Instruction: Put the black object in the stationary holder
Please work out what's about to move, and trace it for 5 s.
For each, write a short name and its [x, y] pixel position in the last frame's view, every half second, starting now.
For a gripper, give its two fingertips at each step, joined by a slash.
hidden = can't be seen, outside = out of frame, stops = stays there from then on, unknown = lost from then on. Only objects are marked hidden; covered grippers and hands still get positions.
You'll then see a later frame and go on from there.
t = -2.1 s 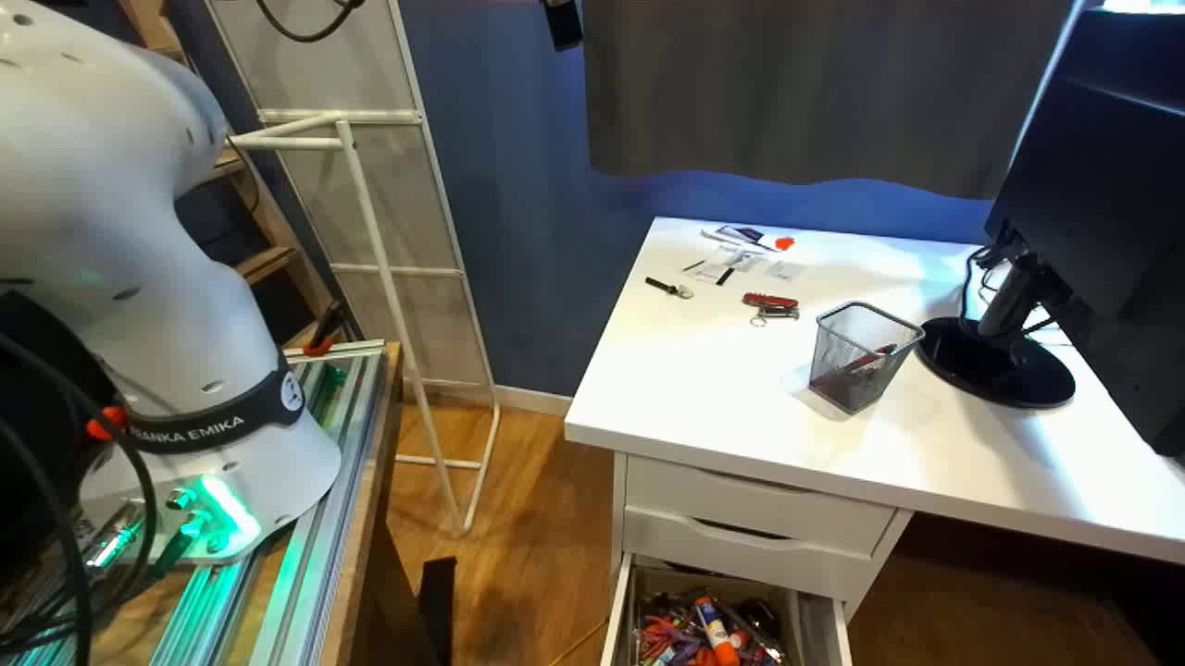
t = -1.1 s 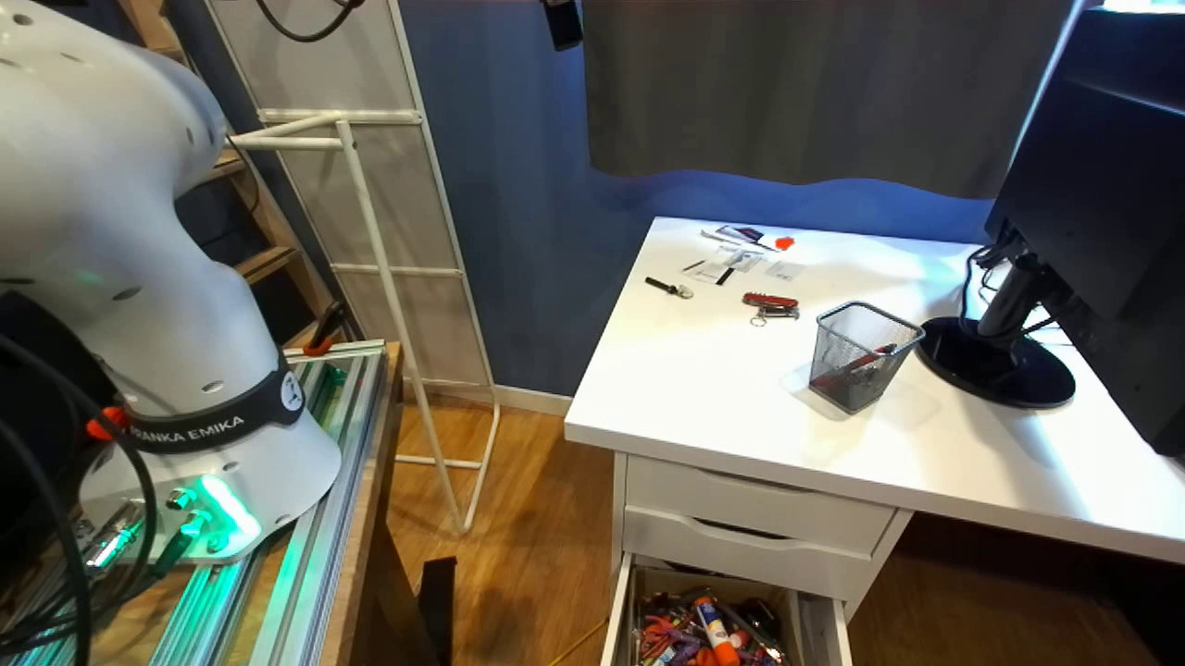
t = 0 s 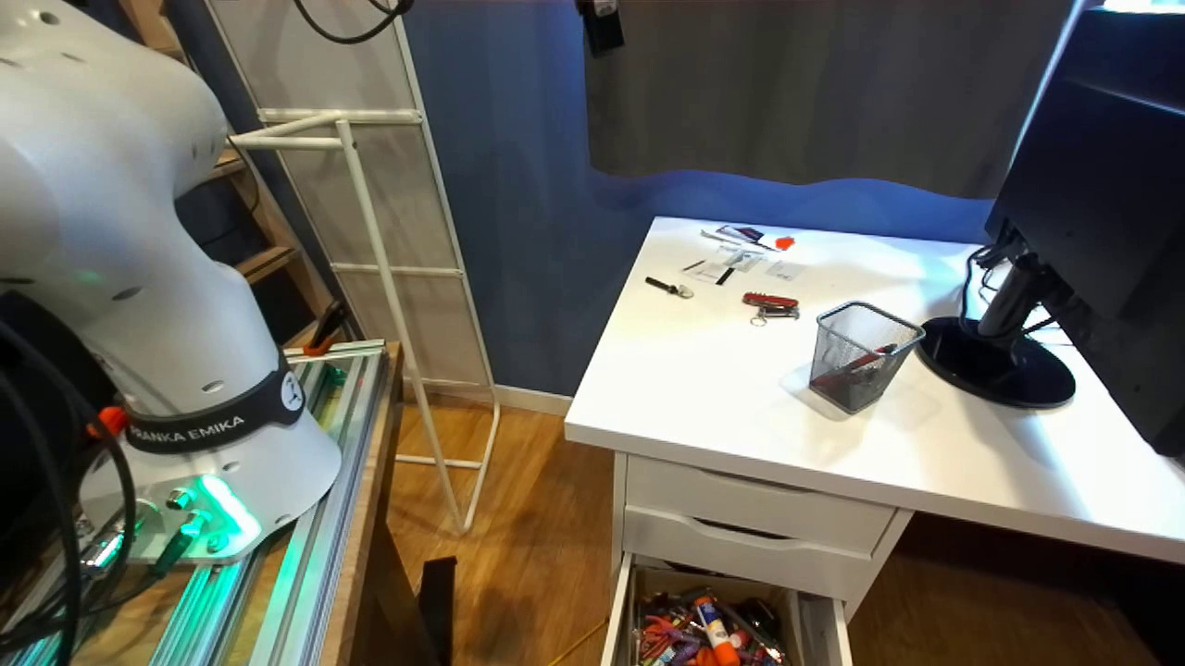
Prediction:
gripper: [616, 47]/[607, 55] [684, 86]/[672, 80] [715, 144]/[706, 135] [716, 197]/[714, 184] [722, 210]/[721, 195] [730, 233]/[727, 218] [749, 276]/[741, 256] [759, 292]/[749, 271] [766, 308]/[756, 285] [764, 319]/[758, 306] [772, 318]/[766, 305]

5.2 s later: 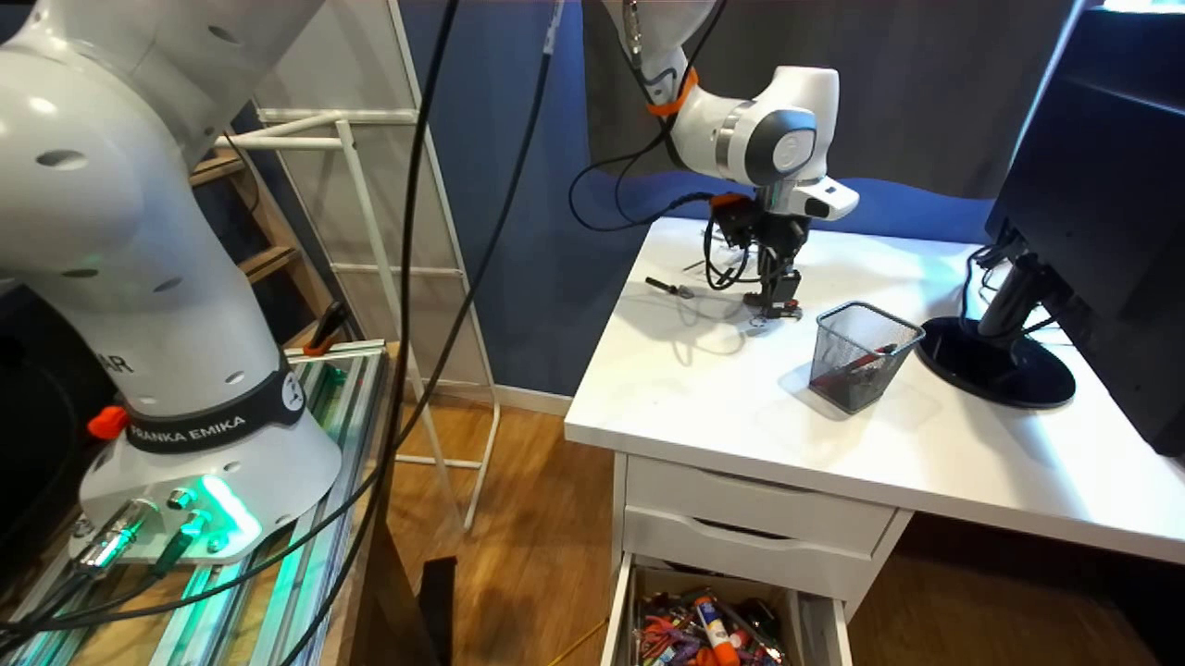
black keychain tool with metal ring: [776, 314] [780, 316] [785, 318] [795, 316] [827, 293] [859, 271] [874, 269] [864, 300] [854, 331] [859, 365] [855, 372]
gripper: [774, 317]/[767, 305] [774, 315]/[769, 304] [774, 323]/[771, 315] [784, 320]/[781, 315] [780, 264]/[779, 258] [827, 248]/[829, 243] [876, 269]/[879, 263] [863, 308]/[867, 302] [840, 332]/[844, 326] [839, 336]/[848, 321] [852, 300]/[865, 269]

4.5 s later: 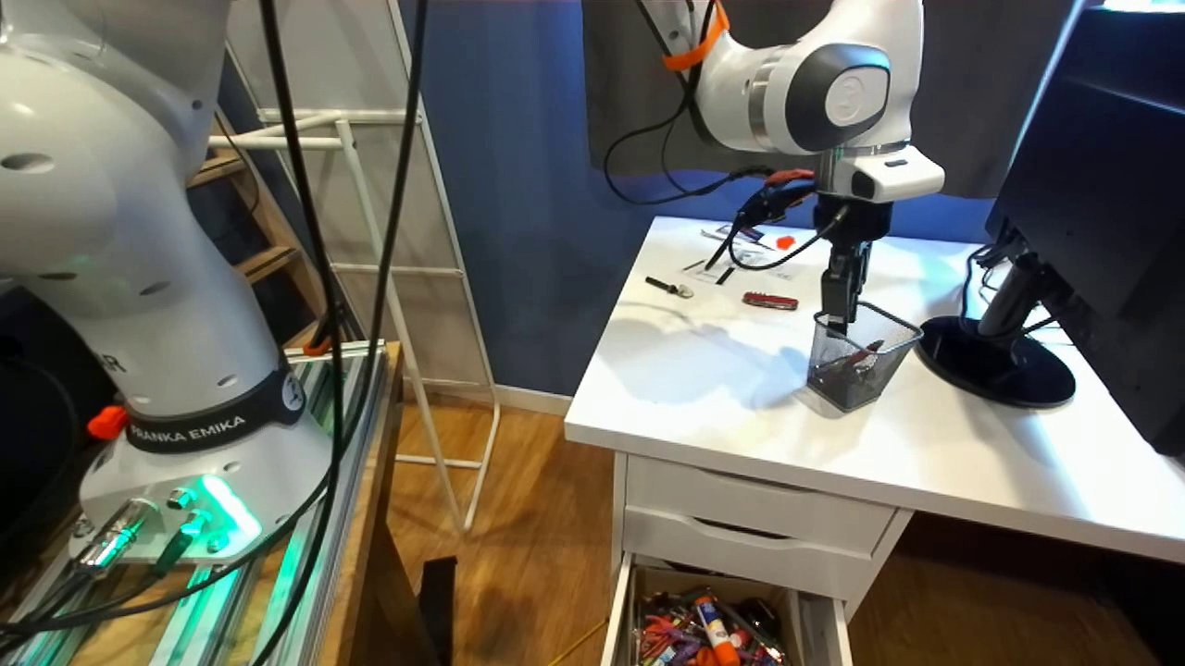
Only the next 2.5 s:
gripper: [838, 337]/[847, 322] [851, 305]/[864, 274] [832, 255]/[831, 227] [771, 236]/[751, 211] [723, 232]/[689, 206] unknown

